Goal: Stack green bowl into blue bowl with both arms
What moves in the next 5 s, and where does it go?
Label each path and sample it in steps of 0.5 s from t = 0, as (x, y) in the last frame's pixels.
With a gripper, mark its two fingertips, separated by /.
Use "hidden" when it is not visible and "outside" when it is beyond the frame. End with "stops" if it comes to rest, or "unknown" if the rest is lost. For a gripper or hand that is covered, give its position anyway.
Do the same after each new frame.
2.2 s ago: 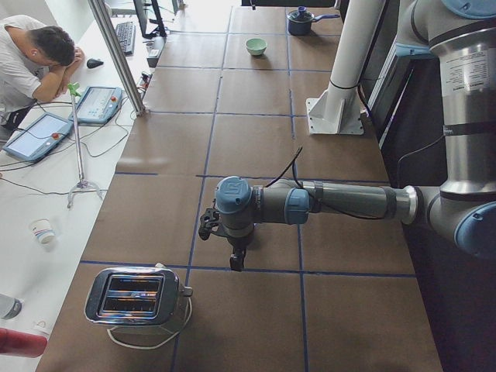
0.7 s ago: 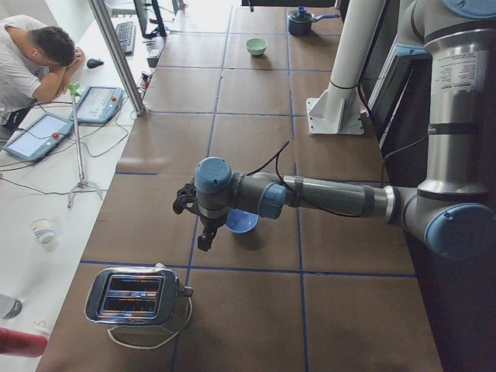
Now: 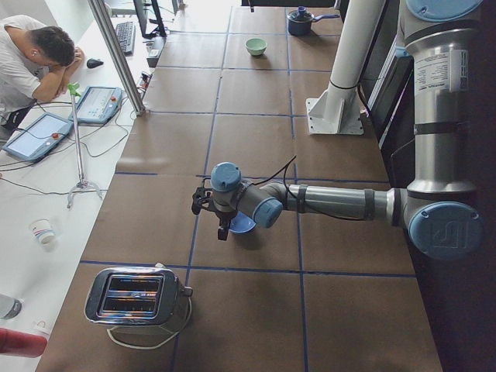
blue bowl: (242, 222) (242, 222) (242, 222) (237, 212) (225, 176) (219, 140) (232, 126) (245, 111) (248, 109) stops
left gripper: (222, 239)/(226, 227) (226, 240)/(229, 230) (230, 240)/(232, 232) (231, 231)/(232, 225) (224, 194)/(225, 188) (222, 156)/(223, 152) (235, 139)/(236, 135) (248, 123)/(249, 119) (247, 121)/(248, 115) (240, 125)/(241, 116) (214, 177)/(217, 165)

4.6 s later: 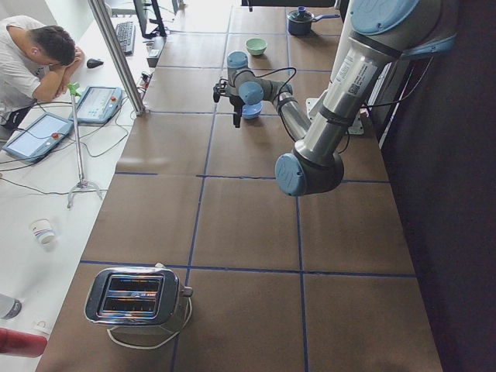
green bowl: (256, 46) (256, 46) (256, 46) (256, 46) (256, 46) (256, 46) (256, 46) (252, 54) (245, 65) (240, 76) (243, 89)
left gripper: (236, 127)/(238, 118) (211, 184)/(214, 172) (198, 228)/(203, 214) (212, 247)/(216, 232) (225, 266)/(229, 250) (231, 274)/(234, 257) stops
right gripper: (250, 12)/(250, 8) (248, 10)/(248, 6) (247, 12)/(247, 8) (250, 19)/(250, 14) (253, 26)/(253, 21) (255, 33)/(255, 29) (257, 41)/(257, 37) (254, 50)/(255, 47) (248, 60)/(249, 57) (244, 70)/(245, 67) (247, 82)/(248, 79)

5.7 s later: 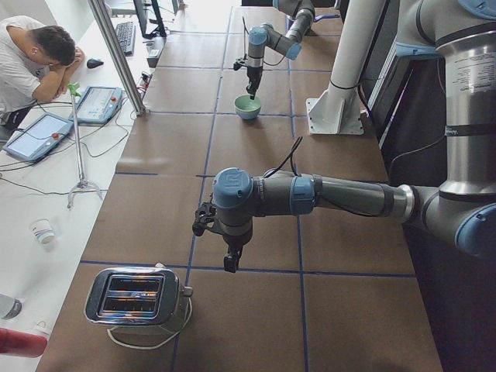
left gripper: (230, 272)/(233, 256) (230, 272)/(233, 256) (230, 273)/(233, 256) (229, 271)/(232, 255) (227, 270)/(230, 254) (225, 270)/(229, 253) (223, 268)/(227, 252) (226, 275)/(229, 258) (229, 282)/(232, 265) stops
right gripper: (252, 99)/(253, 96) (245, 90)/(246, 85) (235, 77)/(236, 70) (227, 38)/(227, 33) outside outside outside outside outside outside outside

